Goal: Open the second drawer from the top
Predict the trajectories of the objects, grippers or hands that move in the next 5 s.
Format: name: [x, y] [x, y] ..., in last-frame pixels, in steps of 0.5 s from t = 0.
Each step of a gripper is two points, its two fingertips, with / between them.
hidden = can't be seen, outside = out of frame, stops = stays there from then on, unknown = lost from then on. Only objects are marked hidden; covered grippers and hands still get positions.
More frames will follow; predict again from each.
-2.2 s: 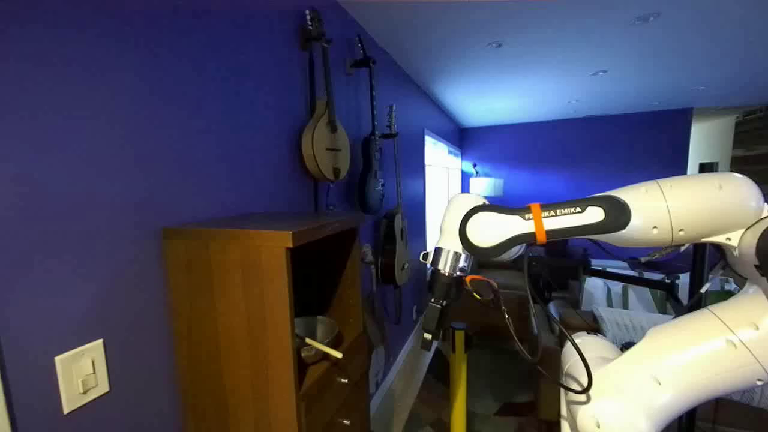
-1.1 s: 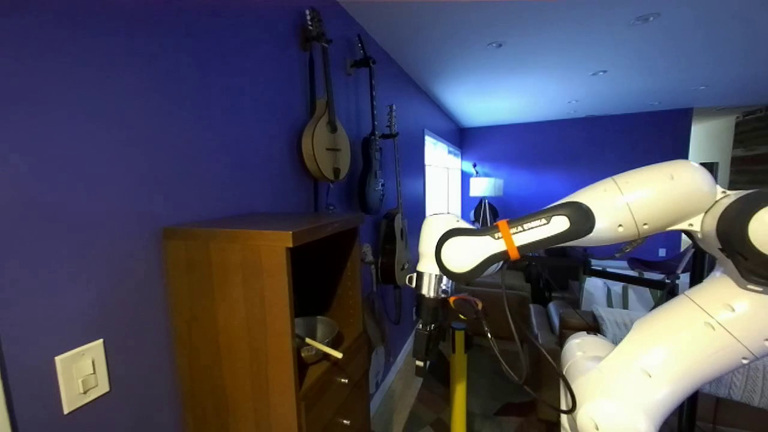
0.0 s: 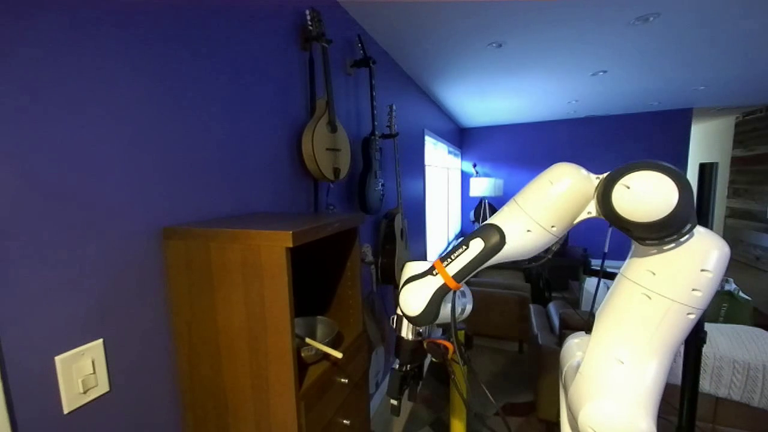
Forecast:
gripper: [411, 401]/[395, 413] [407, 413]/[393, 425] outside [394, 422]/outside [375, 410]/[369, 430] outside [386, 424]/outside outside [386, 429]/outside [376, 418]/outside [367, 424]/outside

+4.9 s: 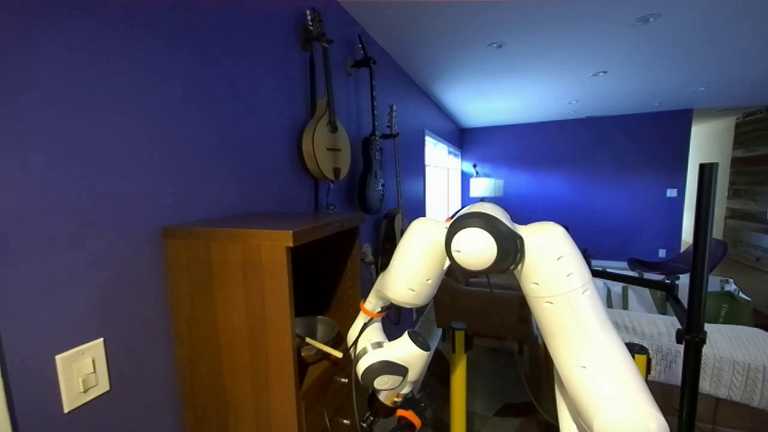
gripper: [371, 425]/outside [358, 423]/outside [350, 427]/outside [350, 427]/[348, 431] [360, 429]/outside [378, 421]/outside [376, 399]/[365, 417] [374, 418]/outside [360, 420]/outside [351, 424]/outside [351, 424]/outside

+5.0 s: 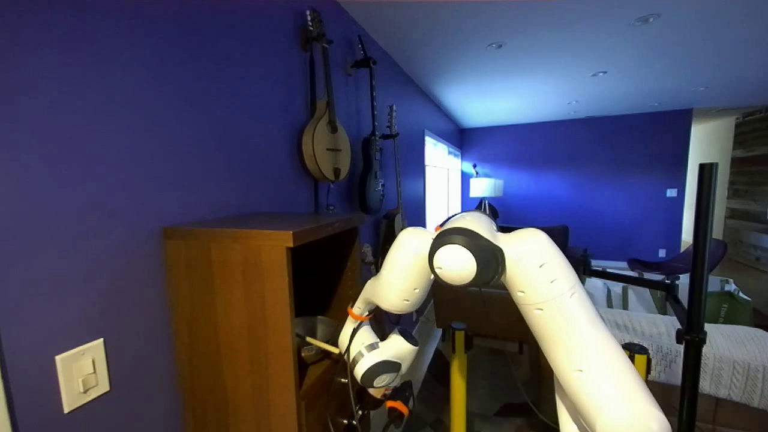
gripper: [351, 424]/outside [349, 429]/outside [352, 414]/[345, 428] [353, 409]/[347, 420] [360, 409]/[348, 430] [361, 414]/outside [358, 425]/outside [354, 421]/outside [350, 422]/[347, 425] [355, 423]/[353, 426] [385, 429]/outside

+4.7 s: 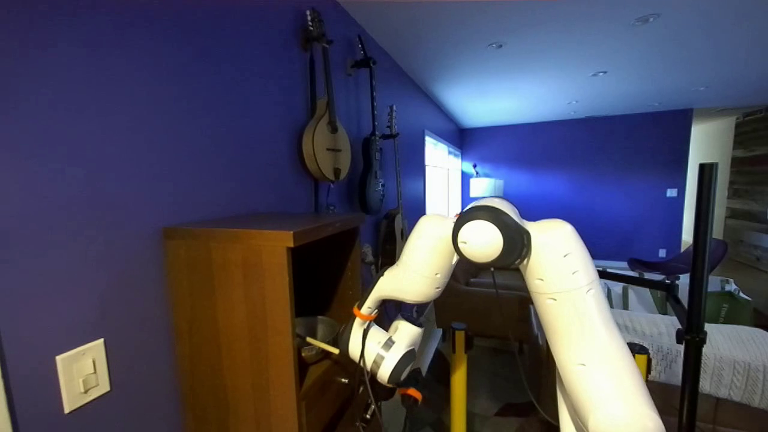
wooden drawer with metal knob: [346, 421] [355, 421] [364, 420] [364, 420] [364, 420] [364, 420] [367, 421] [371, 423] stops
gripper: [363, 424]/[361, 428] [397, 427]/outside [408, 394]/[402, 411] [394, 379]/[386, 394] [382, 382]/[371, 401] [374, 402]/[360, 425] [380, 424]/outside [403, 413]/outside [411, 414]/outside [420, 406]/[415, 430] [406, 387]/[397, 406]

